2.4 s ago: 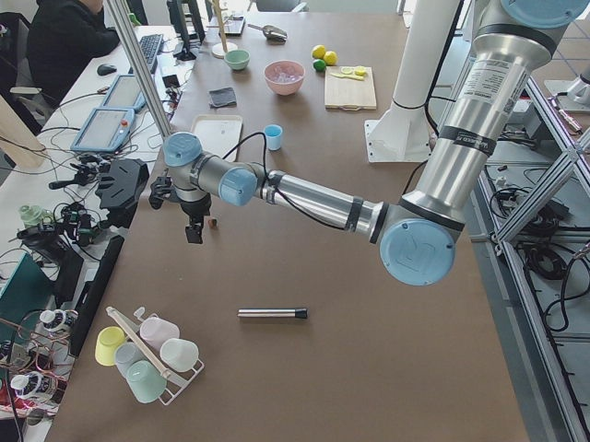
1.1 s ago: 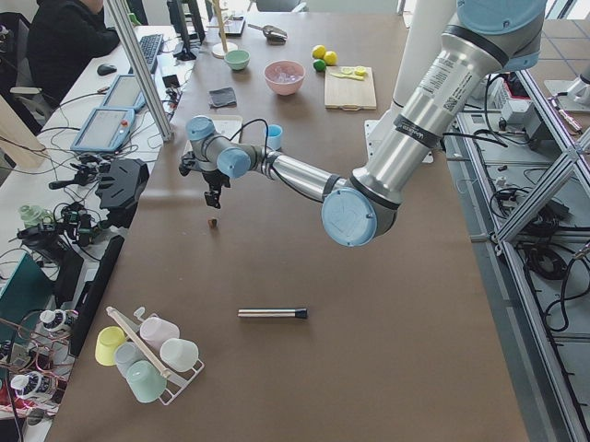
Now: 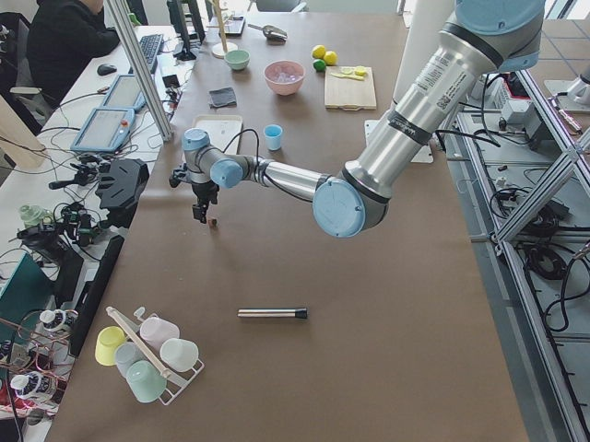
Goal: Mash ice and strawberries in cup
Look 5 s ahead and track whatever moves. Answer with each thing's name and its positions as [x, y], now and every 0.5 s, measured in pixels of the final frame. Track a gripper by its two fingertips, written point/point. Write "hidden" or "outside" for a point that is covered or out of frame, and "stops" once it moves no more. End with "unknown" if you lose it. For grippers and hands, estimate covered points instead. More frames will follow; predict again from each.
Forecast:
robot's left gripper: [205, 223]/[215, 205] [203, 227]/[212, 209] [205, 228]/[212, 210] [211, 231]/[217, 216] [212, 231]/[216, 221] [209, 220]/[213, 214] [213, 182]/[215, 175] [245, 146]/[245, 140] [268, 129]/[268, 122] [272, 127]/[272, 121] [272, 135]/[272, 118]

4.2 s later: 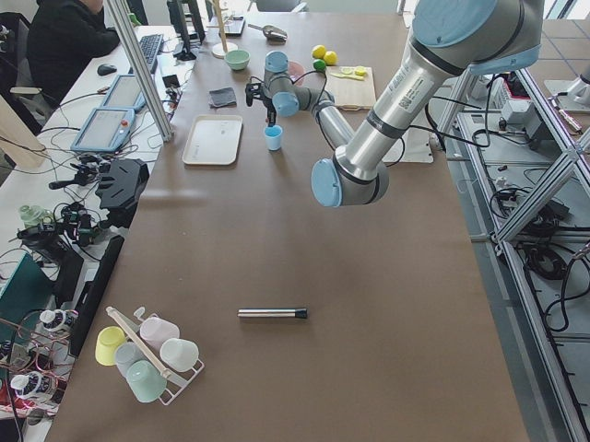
steel muddler with black tip: [273, 313] [273, 313] [273, 313] [273, 313] [273, 313] [273, 313] [273, 313] [273, 313] [271, 308] [268, 303] [253, 259]
robot's left gripper: [270, 127]/[270, 121] [272, 127]/[272, 121] [269, 142]/[269, 123] [240, 194]/[244, 174] [213, 268]/[222, 244] [230, 304]/[235, 277] [250, 320]/[253, 293] [255, 324]/[258, 297] [256, 321]/[259, 304] [255, 312]/[257, 305] [223, 258]/[226, 251]

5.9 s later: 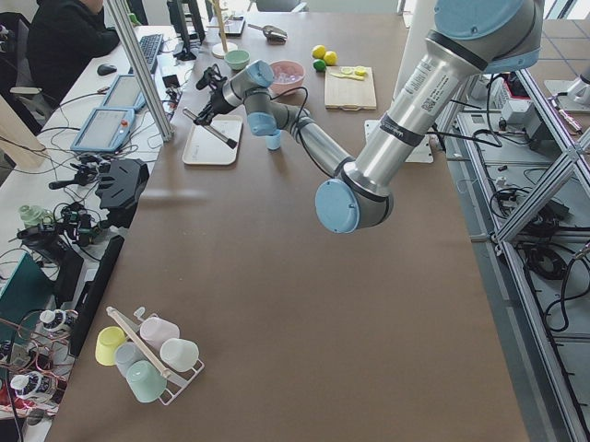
steel muddler with black tip: [210, 128] [225, 115] [239, 101] [246, 98] [250, 98] [254, 101] [259, 105] [263, 109] [265, 110] [267, 110] [267, 104]
robot's left gripper: [195, 125]/[198, 120] [210, 101]/[213, 96] [228, 93]/[230, 89] [235, 96]/[238, 91] [239, 93]/[242, 88] [248, 97]/[250, 92] [255, 100]/[257, 96] [255, 103]/[257, 99] [259, 101]/[260, 97] [259, 102]/[260, 98] [261, 108]/[262, 104]

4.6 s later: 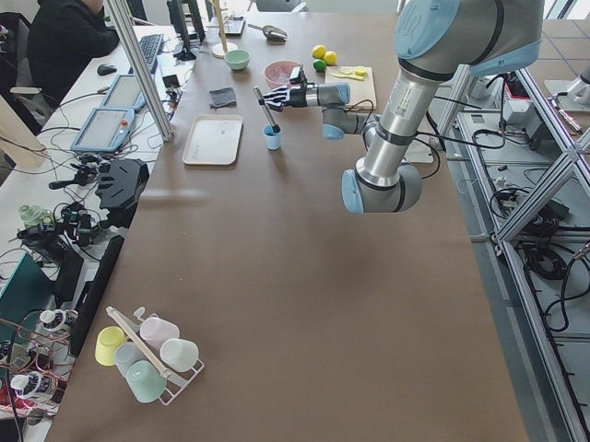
steel muddler with black tip: [267, 110] [267, 103] [266, 97] [266, 101] [267, 107] [267, 113] [255, 107] [239, 98] [223, 123] [235, 178] [259, 242]
robot's left gripper: [259, 103]/[261, 99] [261, 108]/[262, 104] [258, 91]/[260, 87] [257, 89]/[259, 85] [257, 99]/[259, 95] [260, 107]/[261, 103] [252, 92]/[254, 88] [229, 87]/[232, 81] [203, 118]/[205, 111] [222, 183]/[224, 175] [253, 260]/[254, 251]

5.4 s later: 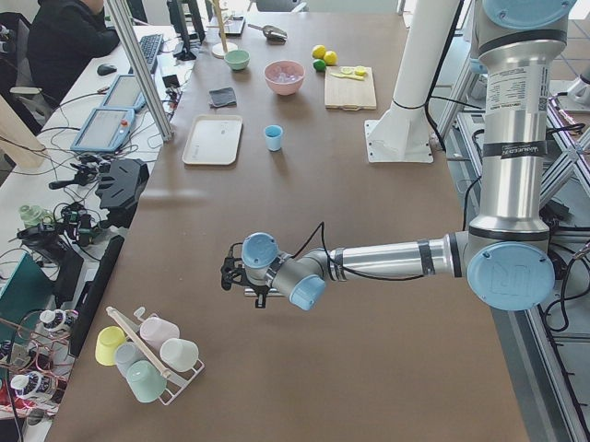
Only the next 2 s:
robot's left gripper: [262, 296]/[263, 288] [263, 303]/[264, 291] [238, 294]/[243, 266] [223, 268]/[230, 238] [241, 273]/[246, 242]

